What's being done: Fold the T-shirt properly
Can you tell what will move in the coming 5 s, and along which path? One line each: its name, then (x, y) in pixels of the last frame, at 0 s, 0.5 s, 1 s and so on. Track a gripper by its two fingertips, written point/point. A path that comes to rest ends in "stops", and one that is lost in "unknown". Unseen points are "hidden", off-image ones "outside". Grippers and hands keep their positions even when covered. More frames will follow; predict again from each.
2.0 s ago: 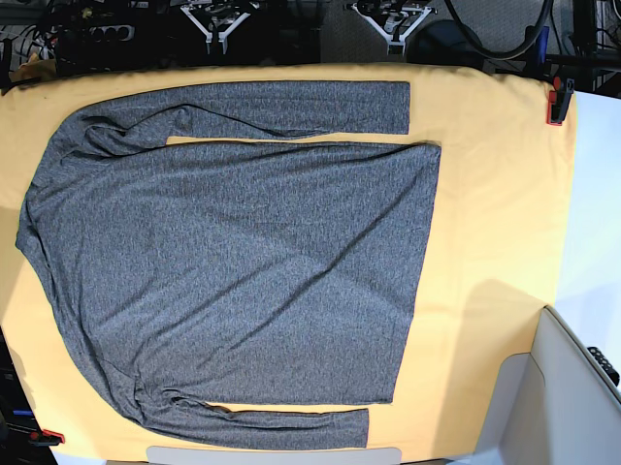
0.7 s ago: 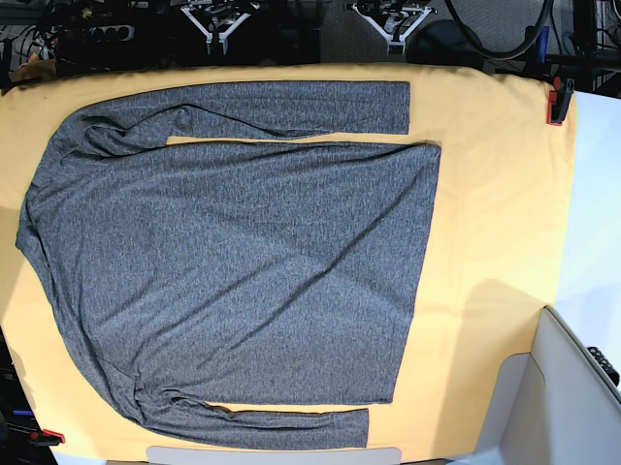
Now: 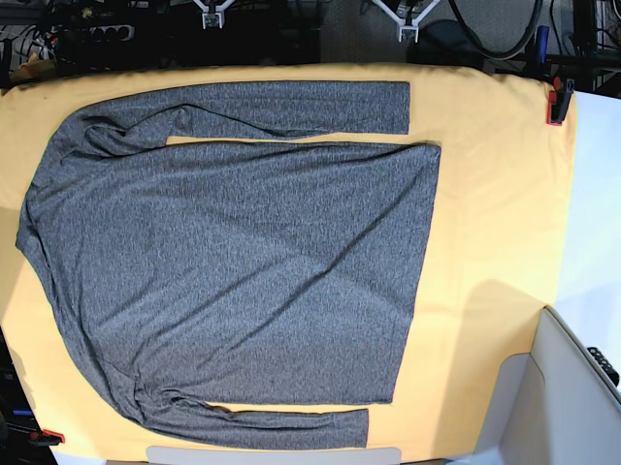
robot's left gripper: (393, 11)/(392, 11) (409, 9)/(408, 9) (405, 47)/(403, 46) (396, 54)/(386, 49) (431, 89)/(418, 85) (463, 114)/(447, 111) (460, 111)/(445, 107) (460, 111)/(445, 108) (447, 96)/(432, 95) (422, 97)/(409, 98) (405, 88)/(392, 89)
robot's right gripper: (225, 0)/(225, 0) outside (168, 31)/(168, 31) (167, 68)/(167, 68) (90, 113)/(81, 102) (71, 110)/(72, 97) (79, 119)/(81, 105) (99, 136)/(101, 123) (106, 122)/(106, 121) stops

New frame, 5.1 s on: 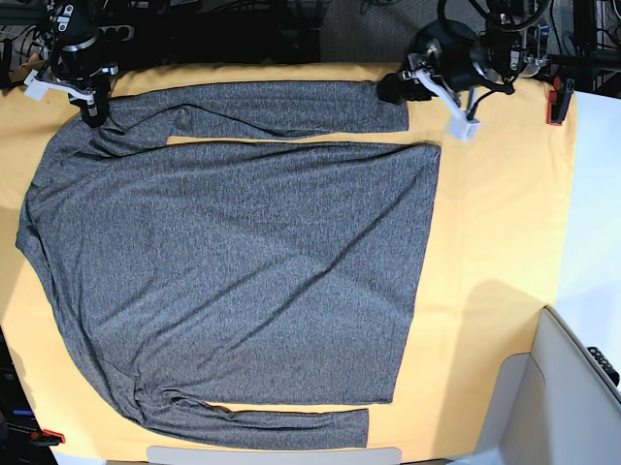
grey long-sleeved T-shirt: (225, 260) (225, 260) (224, 260) (224, 264) (225, 274) (225, 279) stops
robot's left gripper: (396, 84)/(383, 85) (384, 87)/(383, 87) (386, 95)/(385, 95) (385, 124)/(384, 124) (386, 175)/(385, 175) (393, 184)/(391, 184) (401, 187)/(389, 185) (403, 182)/(391, 180) (403, 178)/(391, 177) stops
robot's right gripper: (106, 121)/(106, 121) (105, 117)/(104, 116) (96, 111)/(96, 110) (88, 135)/(87, 134) (76, 194)/(75, 193) (101, 203)/(101, 202) (116, 197)/(98, 181) (70, 207)/(51, 183) (60, 184)/(52, 158) (55, 210)/(50, 182) (61, 208)/(59, 196)

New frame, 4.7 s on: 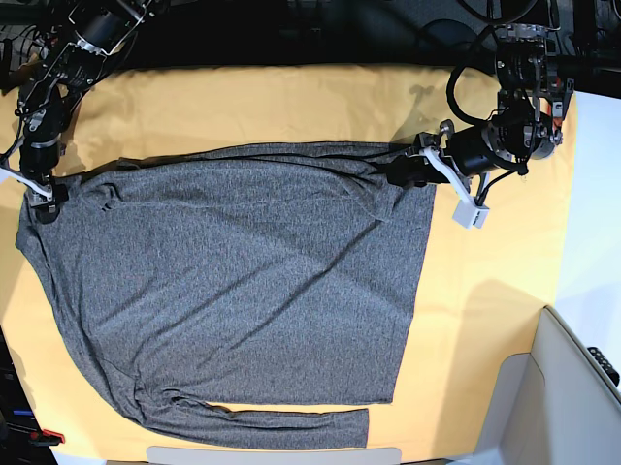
grey long-sleeved T-shirt: (225, 280) (225, 280) (225, 280) (225, 280) (225, 280) (225, 280) (226, 279) (226, 273) (223, 276) (226, 291) (228, 304)
robot's left gripper: (403, 175)/(391, 173) (404, 175)/(391, 174) (452, 173)/(439, 174) (452, 159)/(440, 159) (421, 164)/(409, 163) (411, 170)/(399, 169) (414, 164)/(413, 164) (423, 154)/(422, 154) (418, 195)/(417, 194) (422, 237)/(421, 237) (438, 267)/(438, 267)
robot's right gripper: (56, 215)/(52, 188) (67, 199)/(67, 198) (69, 199)/(69, 198) (69, 199)/(69, 198) (69, 199)/(69, 198) (70, 198)/(70, 197) (70, 187)/(70, 186) (63, 162)/(63, 161) (68, 189)/(67, 188) (84, 239)/(84, 238) (72, 258)/(72, 258)

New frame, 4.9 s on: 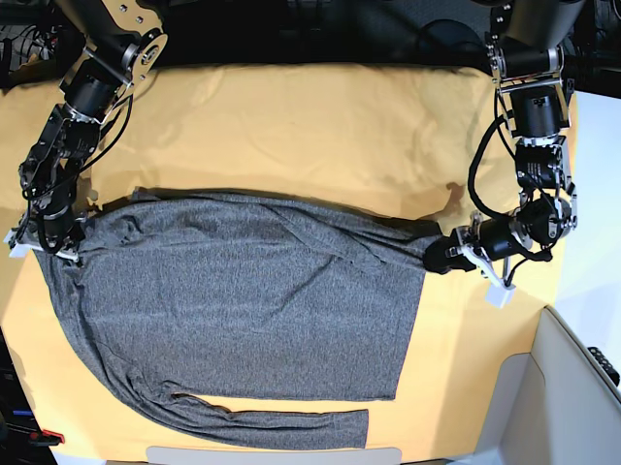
grey long-sleeved T-shirt: (228, 303) (229, 307) (229, 308) (228, 308) (232, 305) (235, 300) (234, 311) (232, 322) (236, 323) (244, 316) (248, 311)
robot's left gripper: (429, 262)/(428, 262) (455, 266)/(454, 266) (460, 234)/(460, 234) (448, 269)/(447, 270) (444, 268)/(444, 268) (436, 220)/(435, 220) (421, 274)/(420, 274) (434, 288)/(433, 288) (465, 304)/(464, 305) (442, 224)/(441, 224) (464, 263)/(463, 263)
robot's right gripper: (76, 255)/(75, 254) (50, 275)/(50, 274) (45, 249)/(44, 248) (74, 266)/(74, 265) (78, 264)/(78, 263) (62, 227)/(61, 226) (86, 283)/(85, 282) (75, 278)/(75, 277) (93, 263)/(92, 263) (76, 251)/(75, 251) (47, 236)/(46, 236)

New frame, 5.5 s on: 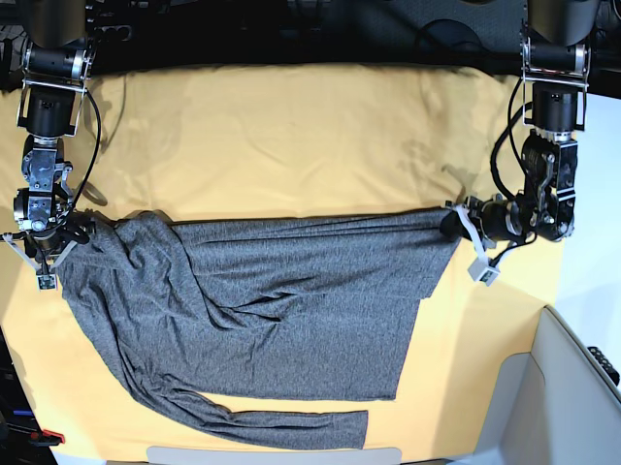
robot's left gripper: (450, 221)/(449, 220) (448, 251)/(447, 251) (443, 271)/(442, 270) (461, 275)/(460, 275) (467, 261)/(458, 259) (472, 246)/(457, 243) (471, 244)/(455, 240) (468, 242)/(453, 237) (455, 236)/(440, 231) (445, 241)/(425, 235) (447, 241)/(427, 238)
robot's right gripper: (61, 236)/(60, 236) (77, 247)/(76, 247) (94, 276)/(93, 276) (60, 276)/(59, 276) (69, 269)/(63, 268) (45, 275)/(19, 259) (57, 225)/(42, 199) (66, 254)/(55, 227) (62, 247)/(59, 240) stops

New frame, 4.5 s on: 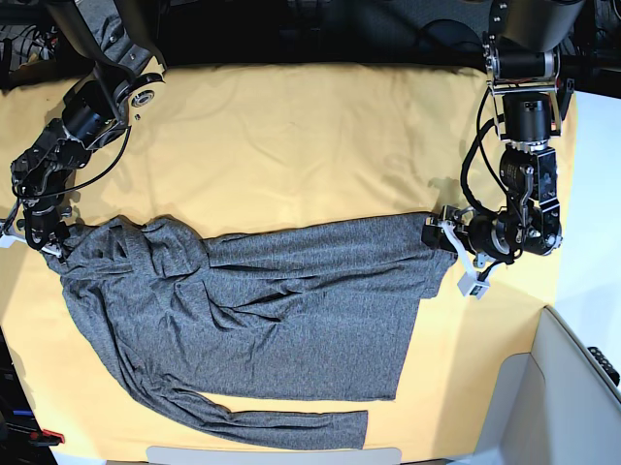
grey long-sleeved T-shirt: (248, 314) (248, 314) (248, 314) (247, 312) (244, 303) (235, 264) (234, 236) (234, 222) (233, 214) stops
robot's left gripper: (444, 241)/(425, 235) (449, 241)/(429, 238) (428, 236)/(409, 234) (422, 230)/(420, 230) (432, 214)/(430, 213) (460, 186)/(459, 185) (476, 140)/(474, 140) (476, 115)/(474, 115) (470, 99)/(468, 98) (469, 94)/(467, 94) (472, 95)/(460, 91)
robot's right gripper: (63, 246)/(61, 241) (63, 246)/(61, 241) (64, 243)/(62, 239) (62, 239)/(62, 237) (47, 211)/(46, 209) (19, 169)/(17, 168) (12, 152)/(10, 150) (9, 142)/(8, 141) (16, 130)/(14, 129) (19, 123)/(17, 122) (27, 125)/(17, 121)

